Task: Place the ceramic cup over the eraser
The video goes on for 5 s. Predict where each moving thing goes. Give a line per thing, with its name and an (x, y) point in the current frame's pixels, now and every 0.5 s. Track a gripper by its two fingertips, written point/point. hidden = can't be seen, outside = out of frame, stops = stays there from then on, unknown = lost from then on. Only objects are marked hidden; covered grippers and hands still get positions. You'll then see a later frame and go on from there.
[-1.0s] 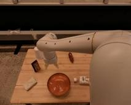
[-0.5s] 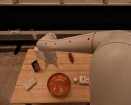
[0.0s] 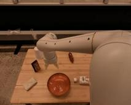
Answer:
robot's right gripper: (46, 69)/(59, 68) (46, 69)/(59, 68) (46, 69)/(59, 68) (44, 67)/(56, 65) (35, 59)/(47, 56) (34, 51)/(44, 48) (32, 51)/(42, 48) (31, 51)/(41, 48) (32, 51)/(42, 48) (34, 53)/(41, 50) (36, 52)/(37, 51)

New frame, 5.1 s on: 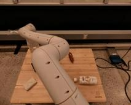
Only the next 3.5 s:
white ceramic cup: (37, 52) (34, 52) (31, 55) (32, 56) (32, 60) (33, 63) (35, 64) (36, 64)
robot's right gripper: (35, 51)/(36, 51) (33, 51)/(34, 50) (30, 52)/(31, 52) (30, 54)/(31, 53) (31, 57)/(32, 56) (30, 62)/(34, 59) (27, 65)/(39, 58) (28, 64)/(41, 57)

